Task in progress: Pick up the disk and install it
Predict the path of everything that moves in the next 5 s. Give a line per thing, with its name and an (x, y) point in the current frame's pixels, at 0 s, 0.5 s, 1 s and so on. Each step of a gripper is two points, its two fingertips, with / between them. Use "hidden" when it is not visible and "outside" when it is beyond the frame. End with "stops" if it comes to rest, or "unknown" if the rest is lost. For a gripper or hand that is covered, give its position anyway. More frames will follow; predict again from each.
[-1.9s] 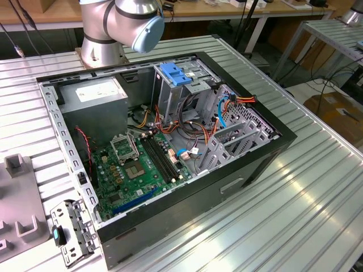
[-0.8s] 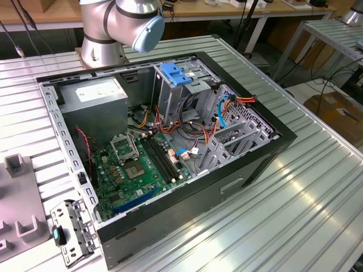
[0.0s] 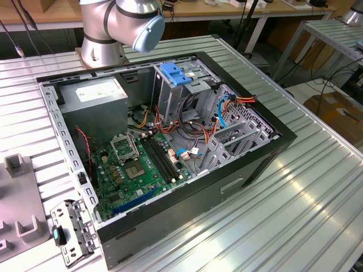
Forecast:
hard disk in blue caddy: hidden hidden hidden hidden hidden (0, 61) (1, 60) (2, 58) (3, 57) (5, 56) (11, 55)

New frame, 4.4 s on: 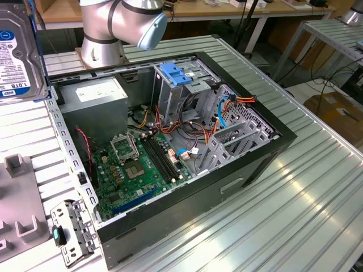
hard disk in blue caddy: (4, 56) (10, 55) (16, 55) (22, 55) (28, 55) (33, 56) (38, 58) (42, 59) (48, 60) (55, 59) (63, 59)
gripper: outside outside outside outside outside outside outside (4, 39)/(8, 52) (14, 40)/(17, 52) (22, 40)/(26, 52) (32, 39)/(36, 51)

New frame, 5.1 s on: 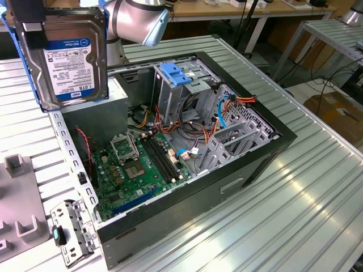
hard disk in blue caddy: (65, 58) (75, 57) (88, 56) (101, 55) (113, 54) (125, 52) (137, 51) (144, 50) (144, 50) (145, 50) (148, 53)
gripper: (35, 39)/(39, 51) (50, 38)/(55, 49) (63, 37)/(68, 48) (79, 36)/(85, 46) (92, 35)/(99, 45) (107, 34)/(114, 44) (118, 33)/(125, 43) (126, 33)/(133, 42) stops

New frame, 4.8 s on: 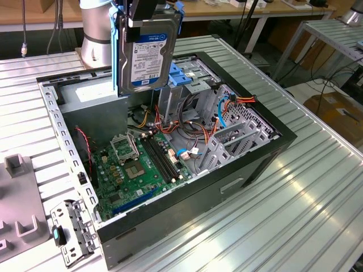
hard disk in blue caddy: (145, 50) (151, 58) (157, 65) (161, 69) (165, 74) (172, 74) (172, 74) (172, 74) (173, 74) (176, 73) (179, 77)
gripper: (126, 33)/(133, 42) (127, 34)/(134, 43) (138, 47)/(146, 58) (143, 53)/(152, 64) (146, 56)/(155, 67) (154, 56)/(163, 66) (154, 56)/(163, 66) (154, 56)/(163, 66) (155, 55)/(164, 66) (158, 55)/(167, 66) (161, 58)/(170, 69)

